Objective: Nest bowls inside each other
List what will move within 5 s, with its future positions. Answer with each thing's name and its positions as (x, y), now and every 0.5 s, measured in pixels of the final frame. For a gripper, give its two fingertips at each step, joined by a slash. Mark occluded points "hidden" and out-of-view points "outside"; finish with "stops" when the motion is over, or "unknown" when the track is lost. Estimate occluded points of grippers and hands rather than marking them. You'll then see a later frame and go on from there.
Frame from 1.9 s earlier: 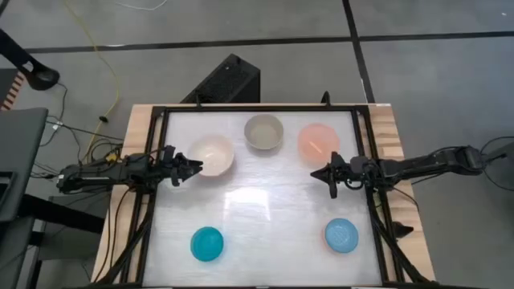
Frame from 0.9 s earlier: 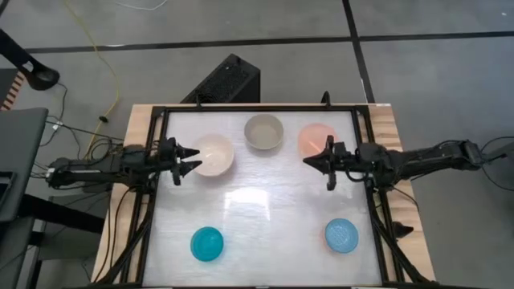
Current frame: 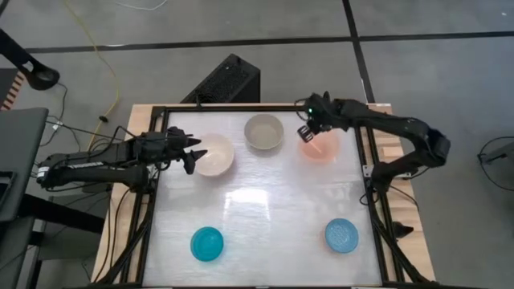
pink bowl: (319, 144) (319, 144) (317, 144) (312, 144) (287, 143) (239, 153) (210, 157) stops
robot's left gripper: (202, 141)/(208, 150) (203, 143)/(208, 151) (202, 144)/(207, 152) (199, 146)/(205, 155) (193, 131)/(200, 140) (187, 131)/(193, 140) (170, 128)/(180, 134) (163, 125)/(174, 129) (165, 126)/(176, 131) stops
robot's right gripper: (311, 124)/(316, 121) (321, 128)/(331, 123) (321, 138)/(329, 134) (325, 135)/(325, 135) (298, 132)/(298, 132) (238, 144)/(238, 143) (224, 143)/(225, 143) (226, 142)/(227, 142) (223, 141)/(228, 139) (223, 133)/(229, 130) (219, 137)/(220, 137)

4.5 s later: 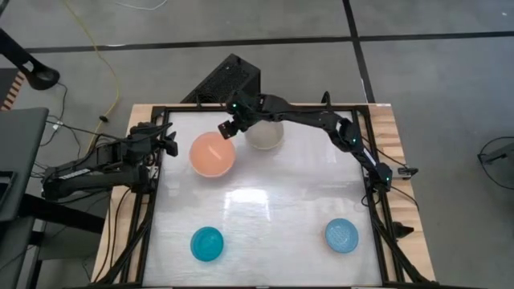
grey bowl: (264, 132) (264, 132) (264, 132) (264, 132) (264, 132) (264, 133) (263, 133) (262, 133) (252, 131) (232, 134) (223, 141)
robot's left gripper: (166, 127)/(176, 132) (167, 129)/(178, 134) (168, 130)/(178, 134) (190, 144)/(196, 150) (195, 153)/(200, 161) (196, 139)/(200, 147) (190, 132)/(195, 140) (189, 132)/(195, 140) (191, 133)/(196, 141) (194, 133)/(196, 143) (194, 135)/(196, 145)
robot's right gripper: (223, 133)/(229, 130) (219, 137)/(220, 137) (218, 136)/(218, 136) (246, 125)/(247, 125) (259, 110)/(260, 110) (275, 120)/(277, 119) (274, 126)/(282, 121) (277, 126)/(279, 125) (265, 123)/(266, 122) (242, 123)/(243, 123) (240, 134)/(241, 133)

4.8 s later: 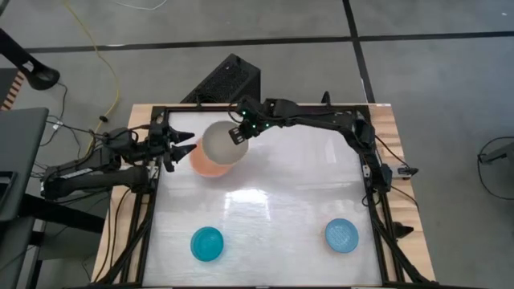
grey bowl: (225, 143) (220, 139) (214, 136) (208, 141) (210, 144) (210, 148) (210, 154) stops
robot's left gripper: (194, 135)/(196, 145) (194, 135)/(196, 145) (195, 136)/(196, 145) (194, 135)/(195, 145) (194, 135)/(195, 145) (194, 135)/(195, 145) (195, 137)/(196, 146) (195, 136)/(196, 146) (195, 138)/(196, 147) (197, 141)/(198, 151) (202, 143)/(203, 153)
robot's right gripper: (240, 134)/(241, 133) (241, 135)/(242, 135) (230, 129)/(231, 128) (224, 135)/(225, 135) (226, 139)/(227, 139) (225, 141)/(225, 141) (224, 145)/(225, 145) (221, 142)/(227, 139) (222, 143)/(229, 140) (275, 191)/(278, 182) (326, 217)/(328, 207)

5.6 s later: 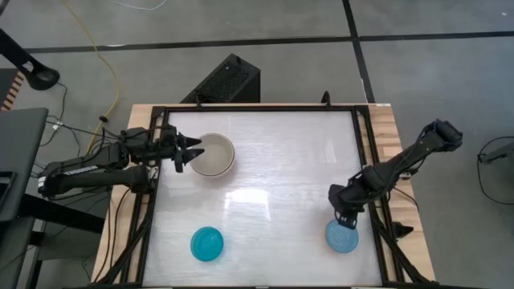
light blue bowl: (341, 235) (341, 235) (343, 237) (322, 218) (297, 198) (261, 174) (225, 151) (213, 150) (212, 154) stops
robot's left gripper: (202, 141)/(204, 150) (200, 137)/(204, 145) (201, 138)/(204, 146) (202, 142)/(204, 151) (202, 143)/(204, 153) (193, 139)/(195, 149) (187, 138)/(190, 148) stops
robot's right gripper: (343, 219)/(345, 211) (345, 227)/(346, 219) (343, 227)/(344, 226) (333, 221)/(334, 220) (296, 187)/(297, 186) (252, 147)/(252, 147) (226, 141)/(227, 140) (218, 147)/(219, 146) (220, 149)/(221, 149) (216, 149)/(220, 146) (218, 140)/(224, 138)

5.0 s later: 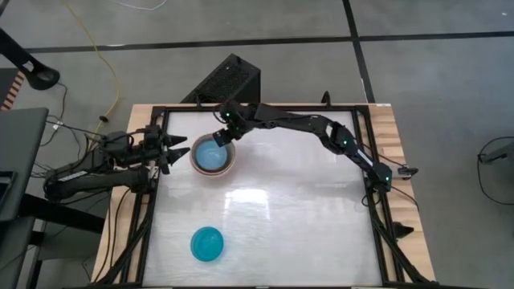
teal bowl: (207, 244) (207, 244) (207, 244) (207, 244) (207, 244) (207, 244) (207, 244) (207, 244) (207, 244) (212, 234) (218, 213)
robot's left gripper: (187, 139)/(190, 148) (190, 141)/(193, 150) (193, 143)/(199, 150) (186, 143)/(194, 148) (184, 144)/(192, 149) (194, 134)/(198, 140) (199, 142)/(199, 151) (200, 153)/(198, 163) (200, 159)/(196, 168) stops
robot's right gripper: (218, 140)/(224, 138) (221, 130)/(225, 127) (221, 140)/(224, 137) (221, 149)/(224, 145) (221, 153)/(223, 149) (224, 180)/(225, 176) (219, 205)/(223, 197) (213, 223)/(220, 214) (214, 236)/(221, 228) (216, 236)/(217, 234) (224, 203)/(224, 202)

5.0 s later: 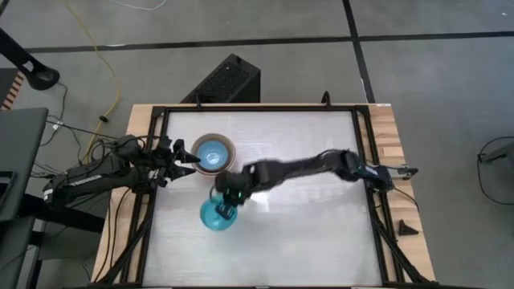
teal bowl: (218, 213) (222, 144) (214, 145) (212, 146) (212, 147) (210, 151) stops
robot's left gripper: (200, 161)/(195, 170) (201, 156)/(198, 164) (195, 138)/(200, 145) (195, 138)/(199, 144) (195, 138)/(199, 144) (195, 139)/(199, 145) (196, 140)/(200, 146) (199, 143)/(200, 150) (198, 143)/(197, 152) (200, 146)/(199, 154) (200, 146)/(200, 154)
robot's right gripper: (224, 203)/(224, 202) (229, 138)/(230, 138) (222, 137)/(222, 137) (219, 139)/(220, 138) (218, 138)/(219, 138) (217, 143)/(218, 143) (215, 144)/(222, 139) (224, 137)/(230, 131) (259, 174)/(256, 163) (280, 169)/(278, 161) (295, 179)/(295, 174)

